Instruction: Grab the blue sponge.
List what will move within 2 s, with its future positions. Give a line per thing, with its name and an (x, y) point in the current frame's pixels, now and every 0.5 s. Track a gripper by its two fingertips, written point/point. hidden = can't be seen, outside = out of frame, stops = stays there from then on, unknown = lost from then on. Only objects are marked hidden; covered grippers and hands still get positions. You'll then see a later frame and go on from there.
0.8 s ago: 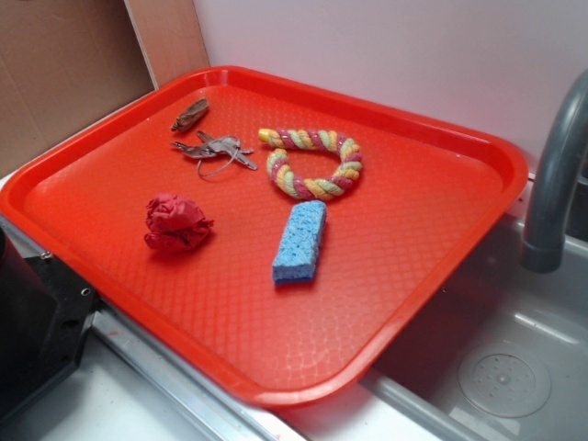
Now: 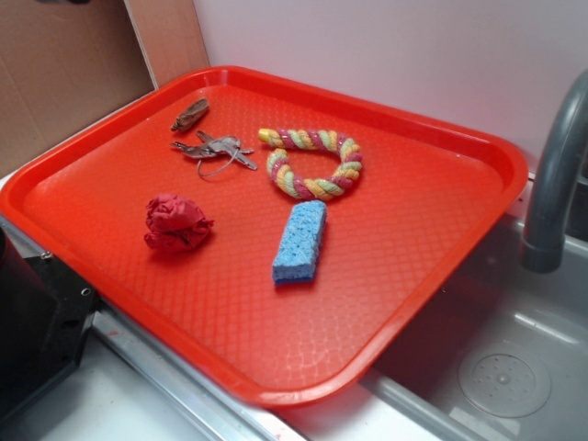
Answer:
robot's right gripper: outside (45, 49)/(139, 31) (157, 130)/(251, 116) (238, 203)/(322, 202) (278, 254)/(357, 255)

